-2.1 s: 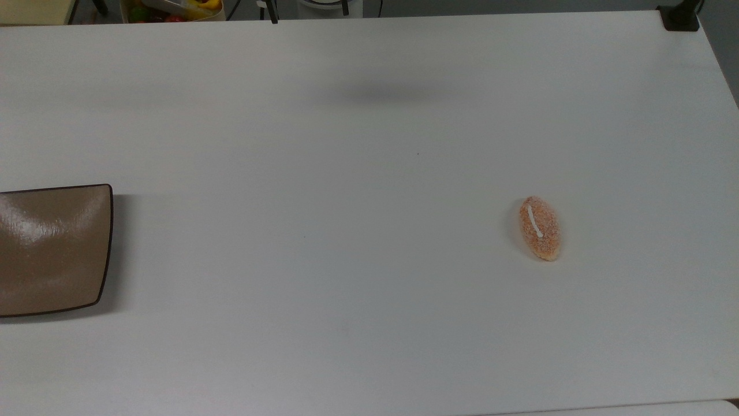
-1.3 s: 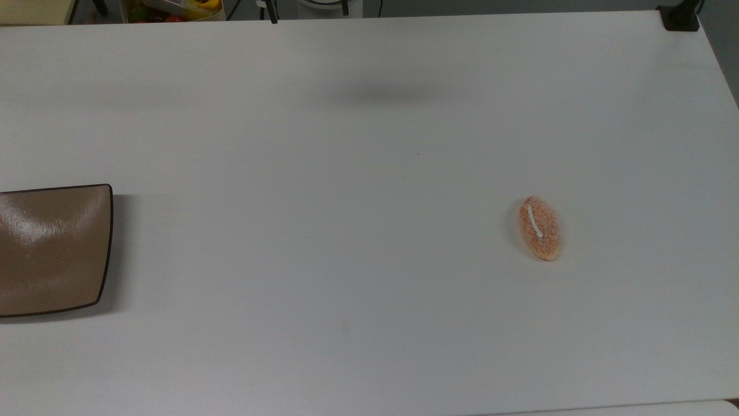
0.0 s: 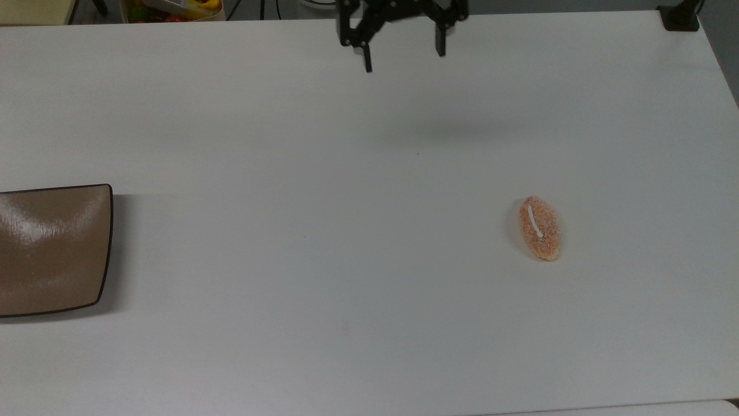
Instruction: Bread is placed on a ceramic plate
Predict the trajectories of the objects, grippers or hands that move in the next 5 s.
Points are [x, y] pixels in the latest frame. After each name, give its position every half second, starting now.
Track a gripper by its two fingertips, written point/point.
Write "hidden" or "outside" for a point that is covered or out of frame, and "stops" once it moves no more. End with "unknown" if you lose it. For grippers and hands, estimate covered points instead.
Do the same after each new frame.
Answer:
bread roll: [539, 229] [539, 229] [539, 229] [539, 229] [539, 229] [539, 229] [539, 229] [544, 231] [550, 229] [540, 191] [480, 142]
gripper: [373, 70]/[440, 57] [450, 126]/[517, 115] [512, 157]/[577, 147] [541, 181]/[601, 173] [534, 210]/[587, 205] [525, 225]/[574, 220] [518, 231]/[564, 226] [528, 234]/[552, 232] [537, 235]/[548, 234] [533, 203]/[546, 203] [488, 137]/[502, 136]

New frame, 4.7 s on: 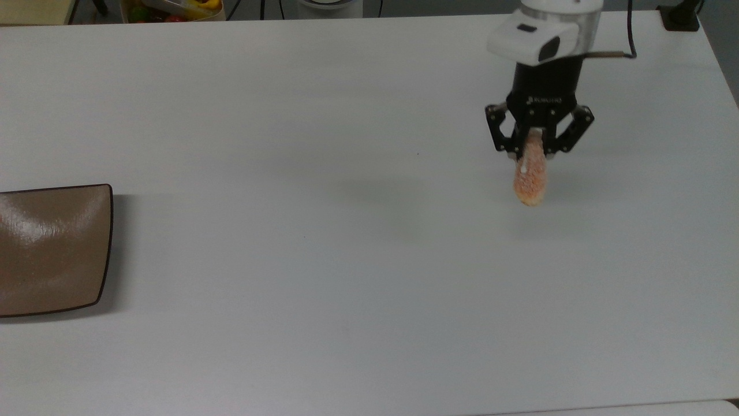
bread roll: [531, 168] [435, 120] [325, 98] [213, 117] [126, 165] [74, 205] [37, 224] [36, 242] [40, 246] stops
gripper: [519, 172]/[533, 173] [440, 110]/[454, 109] [309, 103]/[324, 101] [211, 115]/[225, 113] [126, 171]/[140, 171] [67, 209]/[81, 210] [32, 226]/[46, 227] [33, 244]/[46, 246] [32, 248]/[55, 250] [19, 243]/[69, 248] [0, 238]/[64, 245]

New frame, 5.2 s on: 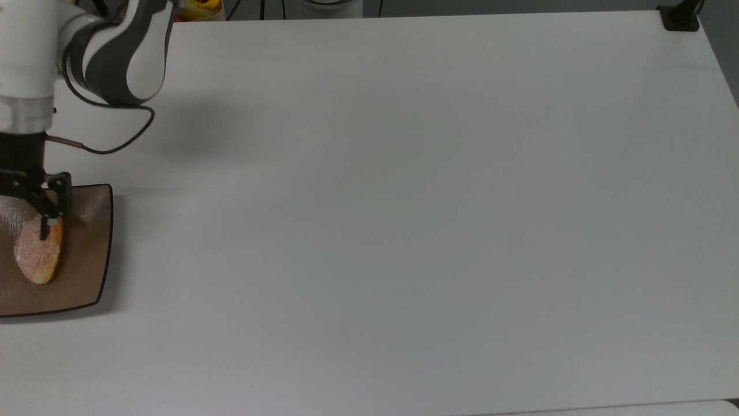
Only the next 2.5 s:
gripper: outside/[42, 238] outside/[33, 158] [71, 8]/[142, 8] outside outside unknown

